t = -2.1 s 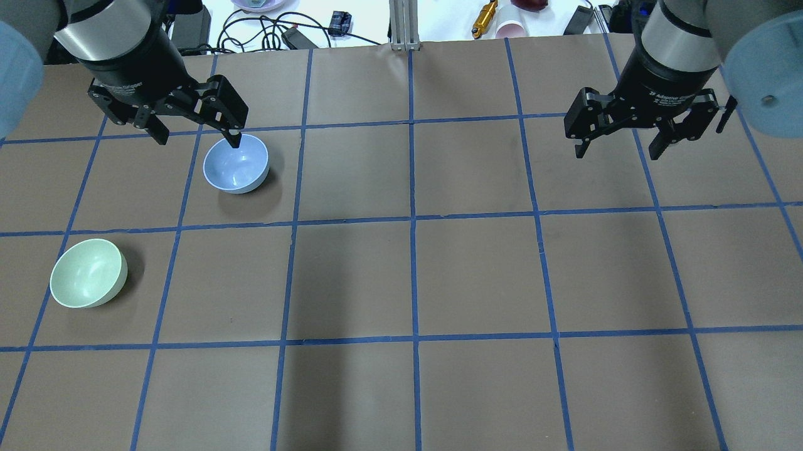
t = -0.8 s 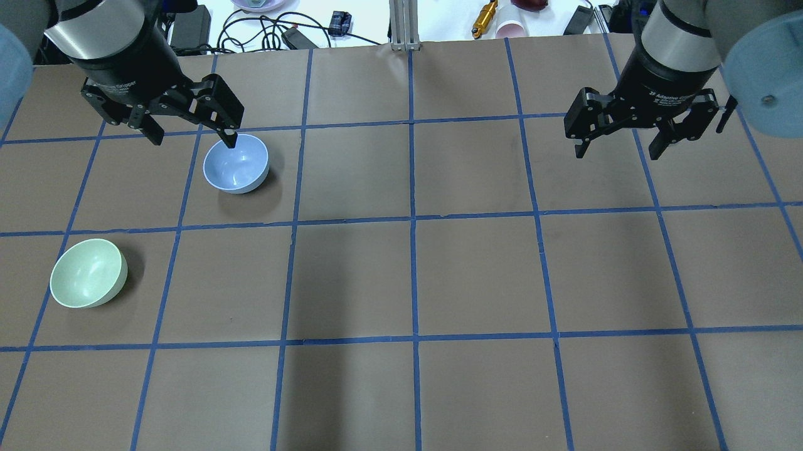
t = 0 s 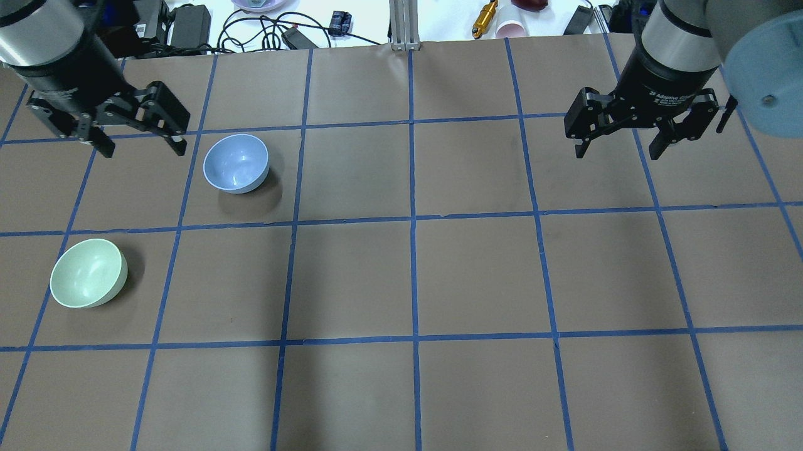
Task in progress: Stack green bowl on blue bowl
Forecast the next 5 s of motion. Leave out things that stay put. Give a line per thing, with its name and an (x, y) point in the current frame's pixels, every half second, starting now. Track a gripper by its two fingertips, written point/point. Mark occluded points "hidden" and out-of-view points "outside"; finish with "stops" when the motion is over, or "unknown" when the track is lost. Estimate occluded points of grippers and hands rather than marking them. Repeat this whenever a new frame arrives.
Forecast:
robot's left gripper: (120, 152)/(186, 150) (59, 178)/(119, 176) (34, 211)/(84, 212) (9, 238)/(56, 240) (15, 254)/(59, 255) (20, 263)/(62, 264) (32, 270)/(71, 271) (42, 274)/(80, 275) (48, 278)/(85, 278) (56, 281)/(89, 281) (75, 287)/(88, 287)

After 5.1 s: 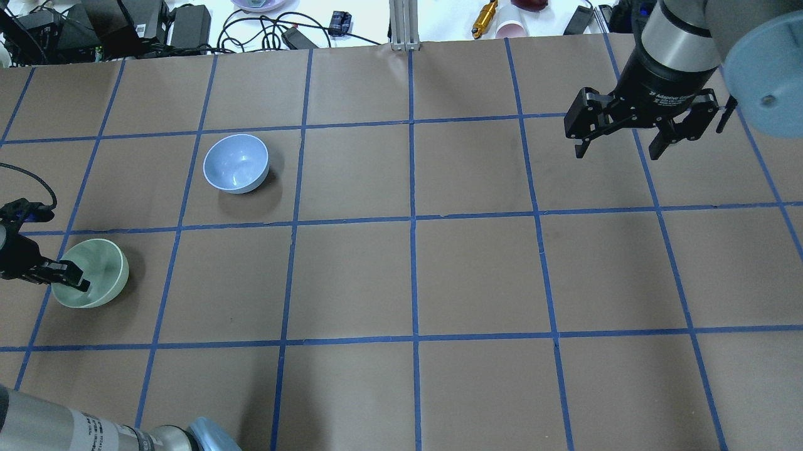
green bowl: (90, 273) (90, 276) (90, 275) (89, 259) (88, 228) (125, 185) (179, 145) (202, 138) (213, 138) (220, 137) (229, 151)
robot's left gripper: (78, 287)/(85, 287) (76, 286)/(81, 286) (74, 280)/(79, 280) (73, 272)/(77, 272) (73, 236)/(77, 236) (115, 196)/(118, 195) (166, 159)/(170, 158) (189, 155)/(192, 154) (203, 153)/(206, 152) stops

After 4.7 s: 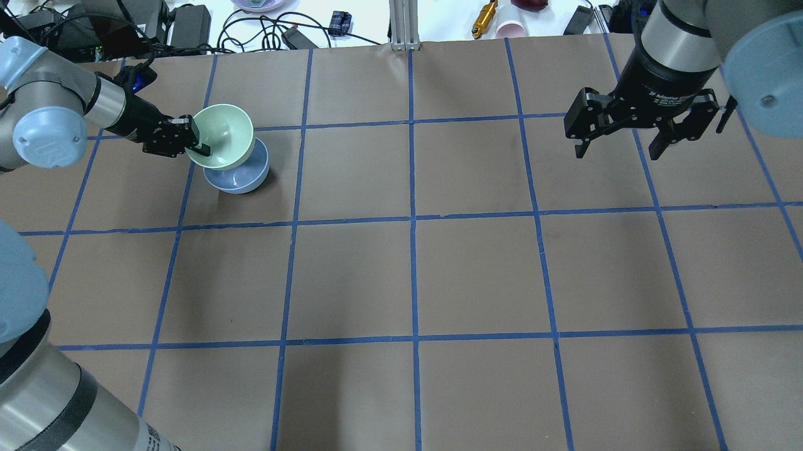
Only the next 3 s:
green bowl: (221, 138) (233, 158) stops
robot's left gripper: (206, 154)/(209, 152) (200, 159)/(216, 150) (180, 153)/(212, 137) (182, 141)/(227, 132) (189, 141)/(244, 135) (193, 145)/(256, 139) (166, 136)/(233, 133)

